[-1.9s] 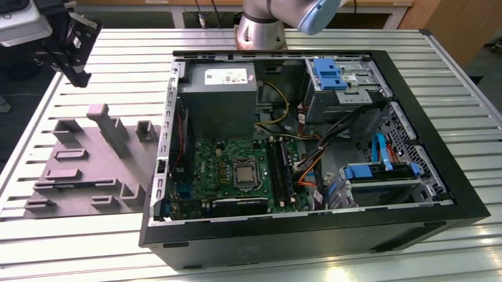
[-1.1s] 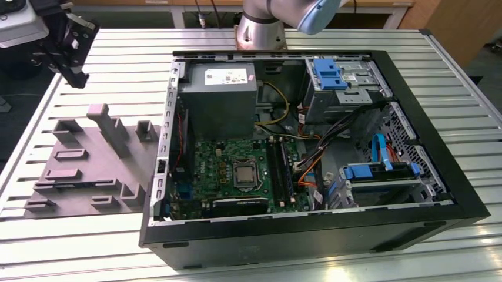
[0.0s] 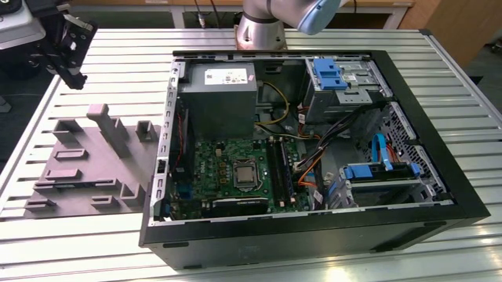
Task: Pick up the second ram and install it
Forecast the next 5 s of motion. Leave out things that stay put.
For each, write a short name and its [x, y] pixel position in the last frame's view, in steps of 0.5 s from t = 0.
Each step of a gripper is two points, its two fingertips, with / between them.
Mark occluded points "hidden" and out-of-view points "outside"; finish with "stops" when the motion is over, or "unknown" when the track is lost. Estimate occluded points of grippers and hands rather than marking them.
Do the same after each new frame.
gripper: [79, 91]/[79, 91] [78, 91]/[78, 91] [77, 92]/[77, 92] [75, 92]/[75, 92] [74, 93]/[74, 93] [73, 93]/[72, 93] [71, 94]/[70, 94] [69, 94]/[69, 94] [68, 95]/[67, 95] [66, 96]/[65, 96] [64, 98]/[64, 98]

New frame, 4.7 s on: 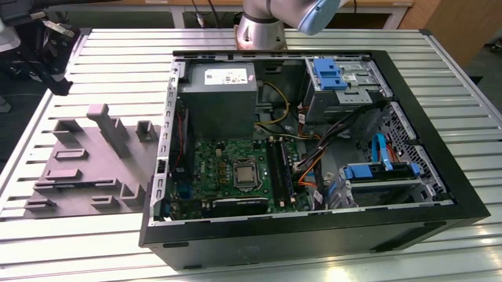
gripper: [65, 97]/[65, 97] [63, 99]/[63, 99] [62, 101]/[62, 101] [61, 102]/[61, 102] [61, 103]/[60, 103] [61, 104]/[60, 104] [60, 105]/[60, 105] stops

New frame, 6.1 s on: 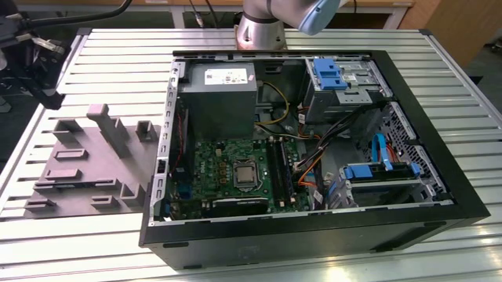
gripper: [57, 111]/[57, 111] [56, 111]/[56, 111] [56, 112]/[55, 112] [55, 113]/[54, 113] [54, 114]/[54, 114] [53, 115]/[53, 115] [53, 116]/[52, 116] [52, 118]/[51, 118] [51, 119]/[50, 119] stops

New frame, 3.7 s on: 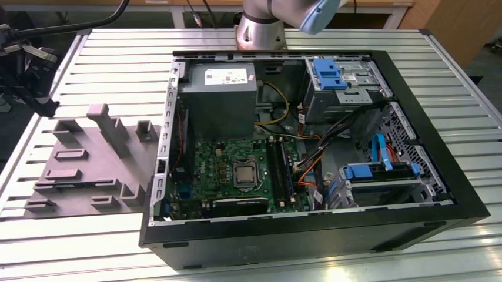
gripper: [51, 118]/[51, 118] [50, 119]/[50, 119] [49, 120]/[48, 120] [47, 122]/[47, 122] [46, 123]/[46, 123] [45, 124]/[45, 124] [45, 126]/[45, 126] [47, 128]/[46, 128] [47, 130]/[47, 130] stops

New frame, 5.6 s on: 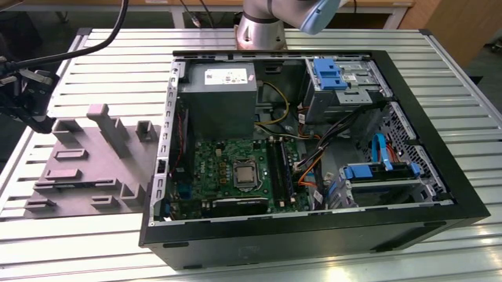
gripper: [48, 134]/[48, 134] [48, 136]/[48, 136] [48, 137]/[48, 137] [48, 138]/[48, 138] [48, 140]/[47, 140] [47, 140]/[47, 140] [47, 141]/[47, 141] [47, 143]/[47, 143] stops

